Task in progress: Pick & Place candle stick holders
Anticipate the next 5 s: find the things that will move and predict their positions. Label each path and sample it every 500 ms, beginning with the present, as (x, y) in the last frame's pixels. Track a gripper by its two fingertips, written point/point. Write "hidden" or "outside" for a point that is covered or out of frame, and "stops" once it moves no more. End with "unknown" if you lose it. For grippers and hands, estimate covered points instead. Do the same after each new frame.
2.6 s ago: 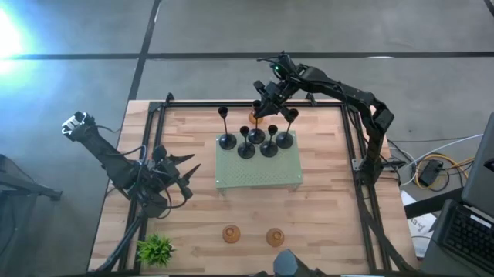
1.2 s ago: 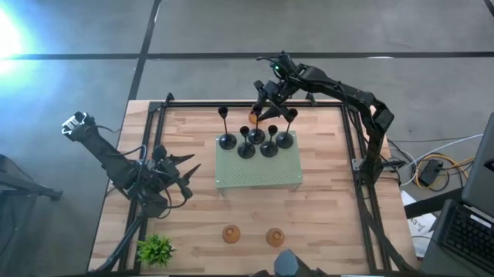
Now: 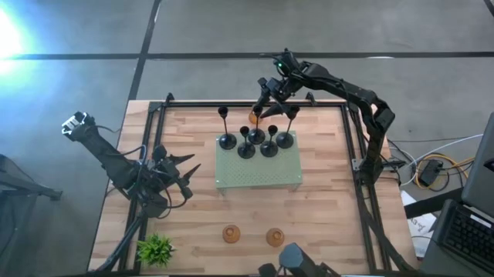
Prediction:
robot's right gripper: (260, 117)/(254, 110) (261, 113)/(256, 105) (264, 105)/(260, 98) (272, 96)/(270, 91) (279, 97)/(278, 94) (277, 94)/(276, 90) (274, 94)/(274, 91) (268, 99)/(269, 96) (263, 104)/(264, 101) (260, 103)/(261, 100) (258, 103)/(260, 101)

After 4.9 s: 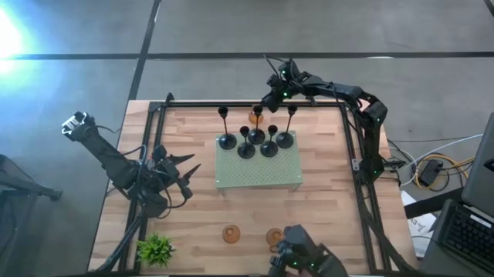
amber glass candle holder: (255, 117) (255, 117) (255, 117) (255, 117) (255, 117) (255, 117) (253, 118) (252, 118) (251, 119) (258, 121) (264, 123)
robot's right gripper: (259, 103)/(261, 100) (257, 105)/(259, 102) (257, 105)/(260, 103) (257, 107)/(259, 104) (257, 110)/(259, 107) (256, 111)/(259, 109) (255, 109)/(257, 106) (254, 107)/(256, 104) (249, 109)/(251, 106) (255, 112)/(255, 112) (267, 114)/(267, 114)

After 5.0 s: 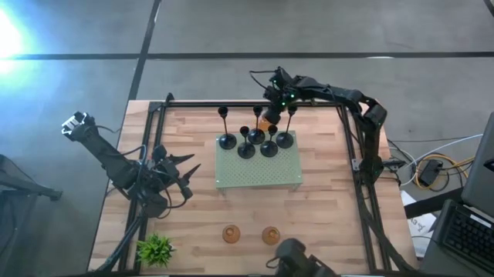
amber glass candle holder: (264, 123) (275, 123) (285, 123) (299, 130) (307, 145) (309, 162) (310, 181) (306, 200) (302, 209) stops
robot's right gripper: (267, 114)/(267, 114) (276, 117)/(276, 117) (286, 114)/(286, 114) (304, 122)/(304, 122) (313, 138)/(313, 138) (315, 154)/(315, 154) (318, 174)/(318, 174) (311, 192)/(311, 192) (307, 204)/(307, 204) (306, 200)/(307, 199) (307, 201)/(308, 196)

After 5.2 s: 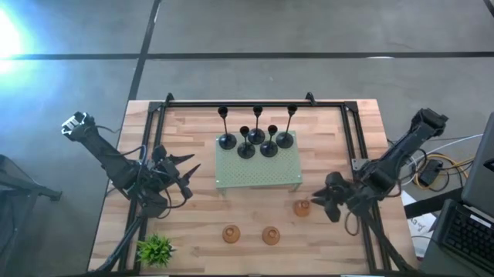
amber glass candle holder: (302, 208) (302, 208) (302, 208) (302, 208) (302, 208) (301, 208) (301, 209) (302, 213) (299, 197) (290, 173) (287, 165)
robot's right gripper: (311, 201)/(313, 196) (317, 213)/(318, 209) (309, 217)/(311, 212) (307, 216)/(310, 209) (303, 212)/(308, 203) (298, 209)/(303, 199) (298, 207)/(302, 202) (299, 210)/(301, 206) (297, 195)/(298, 189) (285, 167)/(288, 161) (282, 163)/(284, 158)

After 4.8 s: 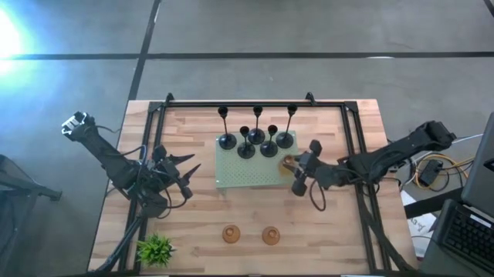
robot's right gripper: (284, 163)/(286, 158) (282, 161)/(284, 156) (281, 160)/(285, 154) (280, 164)/(286, 151) (285, 164)/(290, 150) (303, 180)/(305, 166) (301, 222)/(302, 212) (284, 240)/(286, 230) (273, 242)/(276, 232) (265, 239)/(268, 229) (264, 230)/(265, 225)

